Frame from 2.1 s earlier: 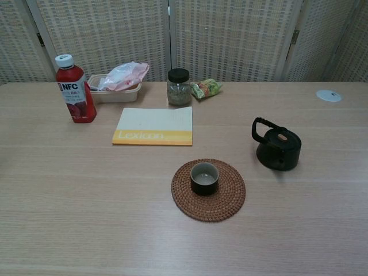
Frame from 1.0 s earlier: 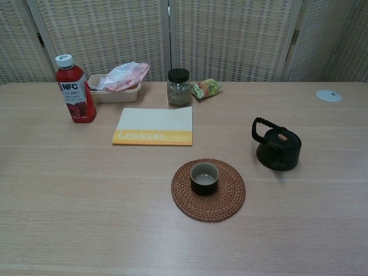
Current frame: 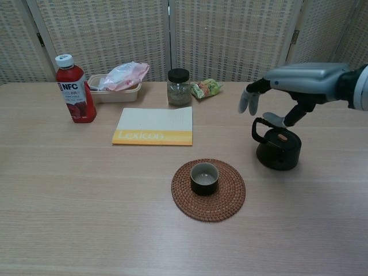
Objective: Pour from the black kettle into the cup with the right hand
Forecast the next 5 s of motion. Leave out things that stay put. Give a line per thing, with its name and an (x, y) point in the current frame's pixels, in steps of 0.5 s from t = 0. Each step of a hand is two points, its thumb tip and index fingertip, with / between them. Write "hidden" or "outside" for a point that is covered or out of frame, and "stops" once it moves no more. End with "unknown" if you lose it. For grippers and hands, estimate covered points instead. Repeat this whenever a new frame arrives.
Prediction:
black kettle: (278, 147) (278, 147) (278, 147) (279, 146) (281, 146) (283, 146) (286, 148) (286, 148) (286, 148) (285, 149) (282, 154)
right robot hand: (263, 115)/(253, 114) (244, 118)/(238, 123) (242, 125)/(244, 135) (248, 125)/(252, 136) (255, 120)/(260, 132) (285, 114)/(289, 123) (315, 131)/(309, 120) (327, 138)/(314, 117) (333, 145)/(320, 125) (338, 150)/(325, 129) (338, 164)/(321, 142)

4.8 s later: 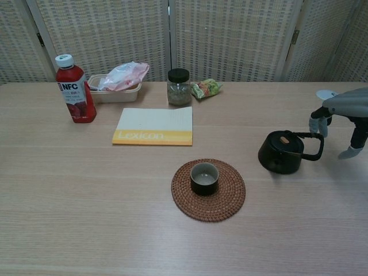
black kettle: (284, 151) (278, 158) (278, 158) (278, 158) (278, 158) (278, 158) (278, 158) (280, 160) (281, 160) stops
right robot hand: (339, 157)/(324, 136) (336, 174)/(318, 151) (336, 159)/(317, 133) (331, 175)/(310, 146) (316, 181)/(297, 153) (317, 186)/(301, 161) (317, 190)/(302, 164) (319, 194)/(308, 172) (323, 201)/(314, 179) (321, 203)/(319, 182) (307, 190)/(320, 171)

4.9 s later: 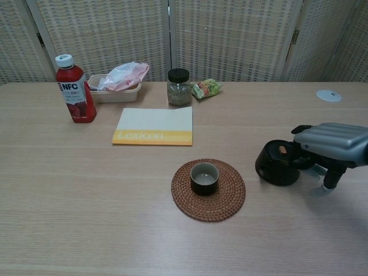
black kettle: (282, 162) (285, 163) (282, 156) (279, 146) (282, 143) (282, 143) (283, 144) (282, 142) (275, 142) (248, 141) (236, 139)
right robot hand: (311, 194)/(324, 174) (289, 177)/(308, 157) (272, 159)/(294, 138) (265, 138)/(289, 122) (266, 121)/(289, 116) (267, 116)/(288, 115) (267, 118)/(287, 117) (266, 118)/(286, 117) (258, 118)/(278, 117) (228, 120)/(247, 117) (212, 126)/(231, 120)

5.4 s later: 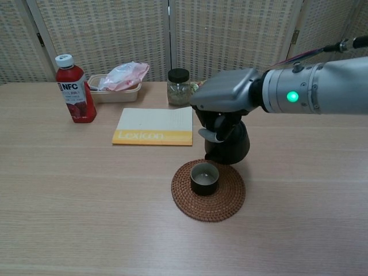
black kettle: (226, 138) (226, 138) (222, 134) (219, 130) (217, 127) (216, 128) (219, 132) (224, 137) (245, 132) (273, 128) (284, 134)
right robot hand: (199, 131)/(217, 122) (199, 139)/(215, 130) (195, 140)/(210, 131) (193, 137)/(207, 129) (191, 136)/(206, 127) (191, 137)/(206, 128) (192, 138)/(207, 129) (196, 133)/(214, 123) (221, 115)/(240, 108) (253, 104)/(272, 100) (266, 111)/(285, 107)

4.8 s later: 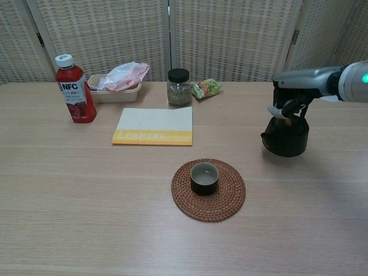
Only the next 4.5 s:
black kettle: (286, 131) (280, 137) (283, 137) (283, 138) (280, 141) (282, 144) stops
right robot hand: (268, 108)/(286, 105) (264, 115)/(282, 112) (264, 118)/(281, 112) (262, 125)/(281, 115) (260, 136)/(282, 119) (263, 143)/(283, 125) (270, 148)/(283, 129) (270, 142)/(273, 130) (286, 120)/(277, 88) (315, 105)/(299, 70)

